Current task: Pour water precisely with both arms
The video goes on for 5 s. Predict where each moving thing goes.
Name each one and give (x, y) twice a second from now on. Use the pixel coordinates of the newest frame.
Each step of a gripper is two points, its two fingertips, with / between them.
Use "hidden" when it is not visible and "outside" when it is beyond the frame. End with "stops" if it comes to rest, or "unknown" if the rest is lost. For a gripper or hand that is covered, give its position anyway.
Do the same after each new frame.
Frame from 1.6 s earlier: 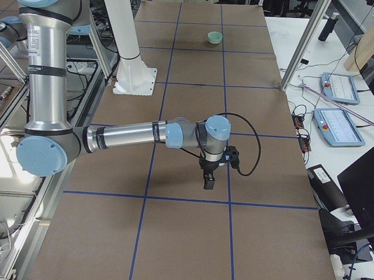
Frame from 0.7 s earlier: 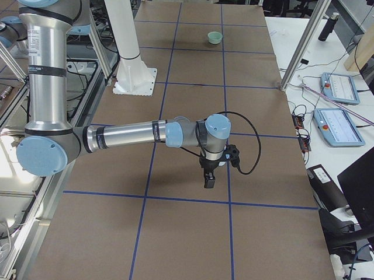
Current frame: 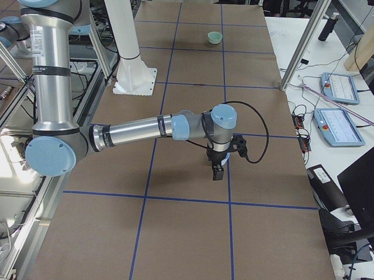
light green bowl: (215, 37) (215, 37) (215, 37) (215, 37) (215, 37) (215, 37) (214, 39) (213, 49) (211, 60) (209, 70) (201, 78)
robot's left gripper: outside outside (222, 9)/(218, 13) (217, 21)/(214, 26) (215, 27)/(213, 32) (216, 32)/(214, 36) (216, 36)/(216, 36) (220, 39)/(219, 39) (217, 51)/(217, 51) (210, 65)/(210, 65) (201, 75)/(201, 75)
robot's right gripper: (212, 160)/(217, 177) (219, 151)/(225, 168) stops

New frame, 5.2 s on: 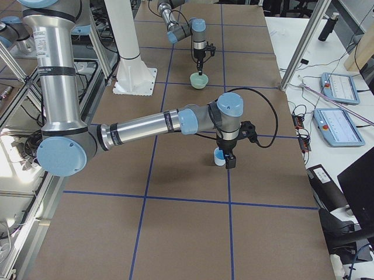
robot's left gripper: (200, 76)/(200, 76) (200, 75)/(200, 77) (207, 61)/(205, 67) (208, 32)/(203, 39) (214, 4)/(208, 9) outside outside stops
robot's right gripper: (221, 150)/(228, 167) (221, 149)/(228, 166) (222, 147)/(228, 164) (221, 137)/(227, 154) (217, 116)/(218, 132) (215, 119)/(213, 134) (212, 125)/(207, 137) (211, 137)/(204, 148) (217, 143)/(210, 154) (218, 147)/(211, 158) (220, 151)/(212, 161)

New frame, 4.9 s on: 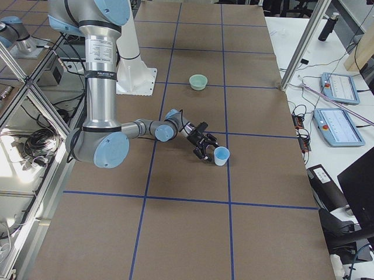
light blue cup: (221, 156) (221, 157) (222, 158) (225, 158) (228, 159) (233, 150) (230, 136) (225, 121) (220, 107) (214, 99) (207, 91)
robot's right gripper: (219, 150)/(212, 160) (224, 153)/(216, 164) (228, 156)/(219, 166) (230, 158)/(223, 167) (234, 159)/(228, 167) (239, 150)/(234, 158) (240, 135)/(238, 143) (233, 118)/(234, 126) (222, 104)/(226, 110) (210, 89)/(217, 93) (203, 85)/(211, 89)

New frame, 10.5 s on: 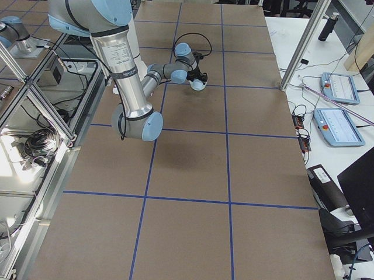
light blue cup: (198, 83) (199, 78) (201, 73) (204, 70) (212, 71) (220, 73) (225, 83) (226, 99) (226, 117) (224, 135) (224, 141)
robot's right gripper: (195, 83)/(204, 83) (194, 78)/(203, 79) (196, 70)/(204, 73) (202, 66)/(210, 71) (211, 64)/(216, 70) (221, 70)/(224, 77) (227, 81)/(229, 87) (231, 95)/(231, 102) (231, 117)/(229, 125) (230, 134)/(227, 142) (229, 141)/(226, 149)

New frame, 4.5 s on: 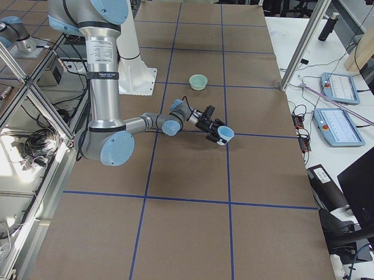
light blue cup: (224, 135) (224, 141) (224, 145) (223, 146) stops
robot's right gripper: (230, 134)/(227, 142) (229, 141)/(226, 149) (230, 144)/(226, 153) (229, 143)/(223, 154) (230, 142)/(224, 154) (232, 136)/(226, 147) (231, 123)/(227, 134) (229, 116)/(228, 126) (235, 118)/(239, 129) (241, 128)/(250, 140) (237, 151)/(250, 166)

